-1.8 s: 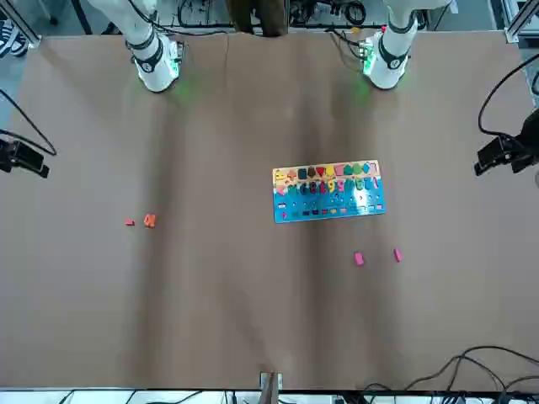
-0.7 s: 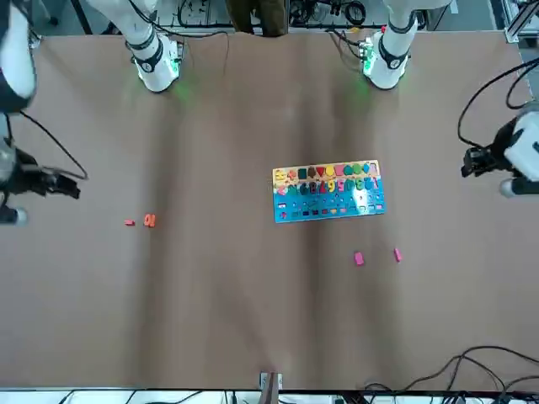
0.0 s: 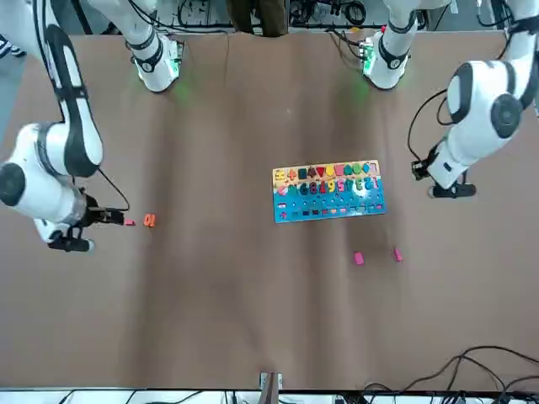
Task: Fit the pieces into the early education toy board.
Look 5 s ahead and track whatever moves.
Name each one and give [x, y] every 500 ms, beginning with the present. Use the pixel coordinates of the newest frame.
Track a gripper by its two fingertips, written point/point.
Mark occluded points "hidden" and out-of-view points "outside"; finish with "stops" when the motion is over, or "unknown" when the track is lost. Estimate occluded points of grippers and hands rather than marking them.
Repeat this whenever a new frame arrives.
blue number and shape puzzle board: [328, 191] [328, 191] [328, 191] [327, 191] [316, 194] [298, 197] [280, 198] [262, 199] [246, 200] [242, 202] [241, 203]
left gripper: [104, 216]/[89, 216] [128, 225]/[113, 225] [142, 226]/[127, 226] [151, 222]/[135, 222] [155, 221]/[140, 221] stops
right gripper: [430, 177]/[443, 176] [408, 183]/[417, 182] [393, 187]/[400, 186] [383, 189]/[388, 188] [370, 194]/[375, 193] [352, 198]/[357, 197] [335, 198]/[340, 197] [316, 197]/[321, 196] [300, 199]/[305, 198] [296, 202]/[301, 201] [302, 206]/[308, 205]

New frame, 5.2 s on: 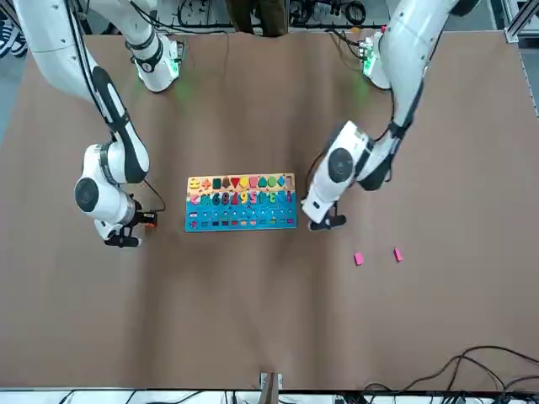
right gripper: [307, 208]/[313, 207] [346, 232]/[358, 230] [354, 250]/[369, 246] [355, 256]/[371, 252] [353, 258]/[368, 253] [353, 259]/[368, 255] [353, 260]/[367, 256] stops

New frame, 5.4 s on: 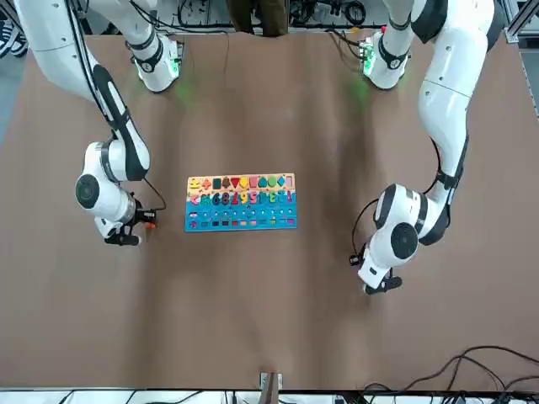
orange number 10 piece: [150, 222] [151, 221] [157, 218] [166, 216] [185, 213] [197, 210] [200, 209] [202, 207] stops
left gripper: [155, 221]/[144, 221] [156, 220]/[145, 220] [162, 218]/[151, 218] [171, 216]/[161, 216] [190, 212]/[179, 212] [202, 210]/[191, 208] [205, 209]/[194, 207] [207, 207]/[196, 205] stops
right gripper: [355, 261]/[364, 258] [347, 251]/[356, 249] [318, 219]/[327, 219] [293, 192]/[301, 192] [284, 184]/[293, 184] stops

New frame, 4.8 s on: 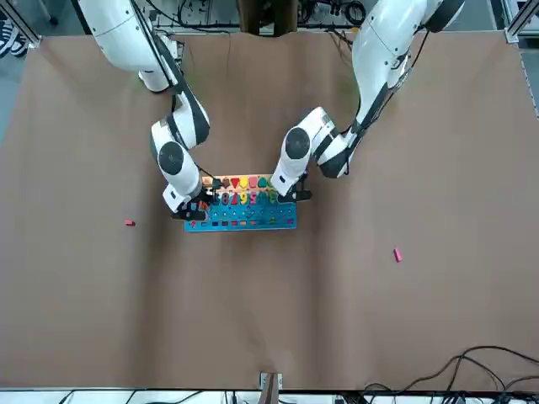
left gripper: [209, 205]/[198, 204] [210, 203]/[199, 202] [210, 200]/[199, 200] [210, 199]/[199, 199] [210, 199]/[199, 199] [211, 199]/[198, 199] [197, 205]/[184, 204] [180, 211]/[166, 209] [142, 218]/[129, 214] [131, 223]/[118, 218] [129, 225]/[117, 221]

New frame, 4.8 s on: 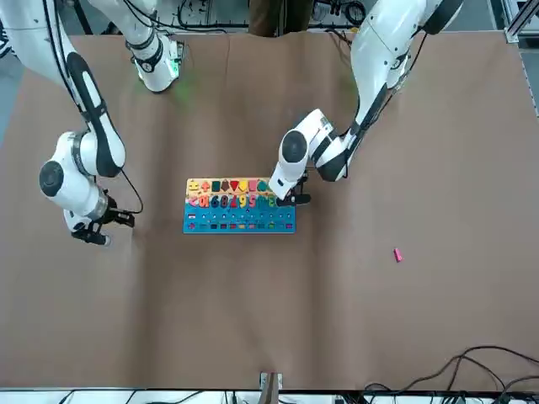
right gripper: [281, 185]/[294, 185] [281, 185]/[295, 185] [307, 205]/[320, 204] [360, 238]/[374, 235] [379, 247]/[391, 242] [397, 255]/[408, 249] [395, 256]/[406, 251] [395, 257]/[404, 252] [395, 257]/[403, 253] [388, 252]/[395, 249] [351, 230]/[358, 228]

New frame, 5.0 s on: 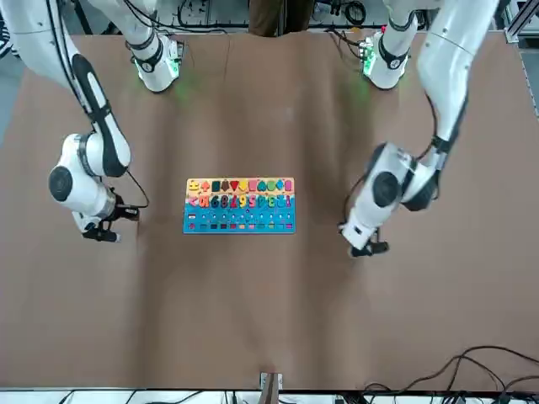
left gripper: [133, 218]/[123, 215] [163, 213]/[152, 210] [187, 212]/[178, 209] [195, 213]/[185, 210] stops
right gripper: [351, 230]/[358, 228] [307, 208]/[312, 207] [290, 203]/[296, 203] [286, 201]/[292, 201] stops

